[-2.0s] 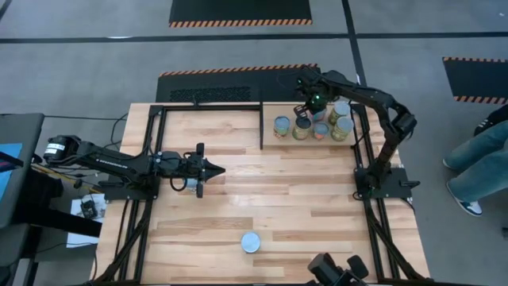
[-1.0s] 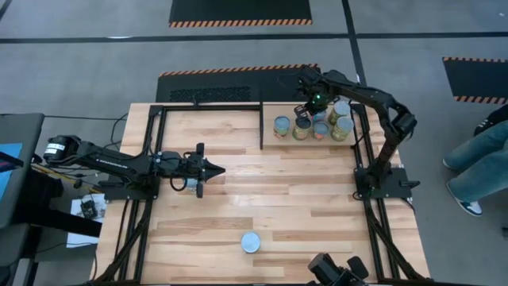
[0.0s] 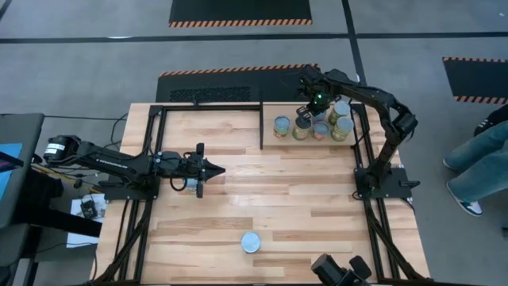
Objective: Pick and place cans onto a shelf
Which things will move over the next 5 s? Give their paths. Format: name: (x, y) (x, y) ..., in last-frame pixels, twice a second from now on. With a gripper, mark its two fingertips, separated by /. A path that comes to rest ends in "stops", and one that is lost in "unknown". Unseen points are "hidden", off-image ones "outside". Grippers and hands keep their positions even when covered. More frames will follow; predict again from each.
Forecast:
large can with yellow-green label: (251, 241) (251, 241) (251, 241) (251, 241) (251, 241) (251, 241) (251, 241) (250, 240) (251, 232) (266, 191) (291, 129)
robot's right gripper: (314, 115)/(316, 113) (322, 103)/(322, 102) (300, 141)/(300, 140) (278, 193)/(278, 187) (267, 233)/(262, 220) (258, 250)/(253, 241) (260, 253)/(254, 245) (258, 251)/(254, 245) (255, 241)/(255, 241) (258, 217)/(258, 217) (286, 139)/(286, 139)

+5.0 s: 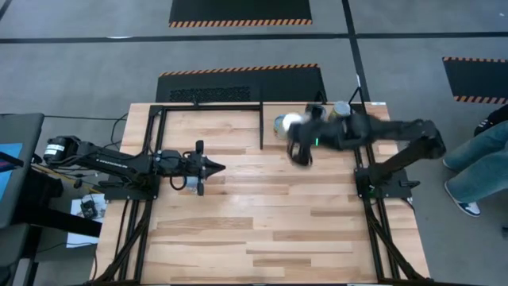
large can with yellow-green label: (293, 125) (306, 93) (298, 106) (299, 107) stops
robot's right gripper: (288, 133)/(288, 132) (299, 88)/(299, 88) (292, 99)/(292, 99) stops

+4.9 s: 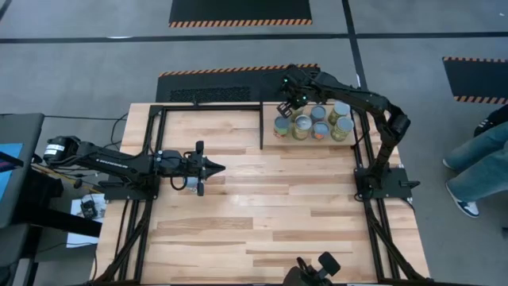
robot's left gripper: (226, 168)/(226, 168) (226, 168)/(226, 168) (226, 168)/(226, 168) (226, 168)/(226, 168) (226, 168)/(226, 168) (226, 168)/(226, 168) (226, 168)/(226, 168) (225, 170)/(225, 170) (226, 170)/(226, 170) (206, 180)/(206, 182) (194, 183)/(196, 189)
robot's right gripper: (291, 103)/(291, 103) (294, 104)/(294, 104) (295, 105)/(295, 105) (296, 106)/(296, 106) (297, 107)/(297, 107) (296, 106)/(297, 105) (292, 105)/(295, 102) (294, 102)/(294, 101) (288, 128)/(288, 128) (281, 142)/(281, 141) (278, 143)/(278, 142)

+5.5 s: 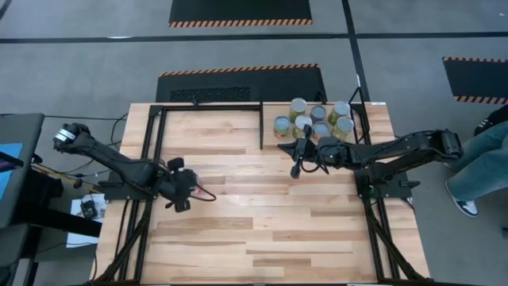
small can with red label: (192, 184) (194, 184) (228, 185) (249, 176) (260, 172) (264, 166) (262, 164) (262, 164) (262, 164) (264, 164) (274, 145)
robot's left gripper: (193, 182)/(194, 188) (195, 182)/(196, 186) (223, 189)/(223, 189) (246, 182)/(246, 182) (259, 173)/(259, 173) (260, 165)/(261, 167) (262, 162)/(262, 167) (244, 167)/(244, 169) (232, 164)/(232, 166) stops
robot's right gripper: (277, 146)/(278, 145) (277, 146)/(278, 145) (278, 146)/(278, 146) (279, 151)/(280, 151) (281, 156)/(281, 155) (281, 156)/(282, 155) (282, 156)/(282, 155) (269, 165)/(269, 163) (262, 172)/(262, 163) (260, 167)/(260, 163) (272, 163)/(272, 163)

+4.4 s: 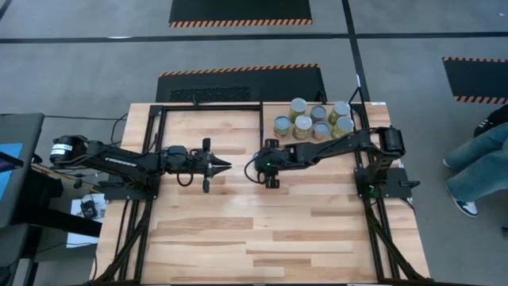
small can with red label: (262, 164) (271, 154) (281, 113) (280, 97) (278, 104) (279, 108) stops
robot's right gripper: (260, 168)/(260, 162) (269, 166)/(269, 165) (284, 111)/(285, 111) (276, 97)/(277, 97) (274, 105)/(275, 104) (275, 108)/(275, 108) (274, 108)/(274, 107) (273, 111)/(274, 110) (272, 113)/(275, 109) (276, 109)/(278, 107) (278, 123)/(279, 123)

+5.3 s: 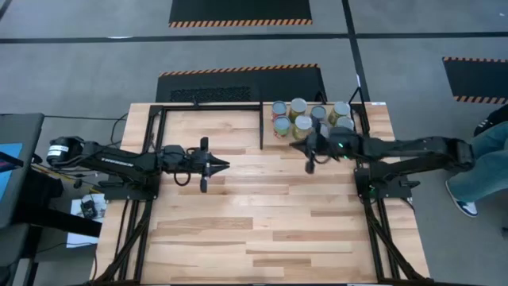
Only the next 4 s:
robot's left gripper: (230, 164)/(230, 166) (217, 161)/(217, 163) (209, 161)/(209, 162) (203, 160)/(203, 162) (196, 158)/(196, 160) stops
robot's right gripper: (288, 144)/(289, 144) (305, 154)/(305, 153) (316, 158)/(316, 158) (318, 158)/(318, 157) (318, 155)/(318, 155) stops

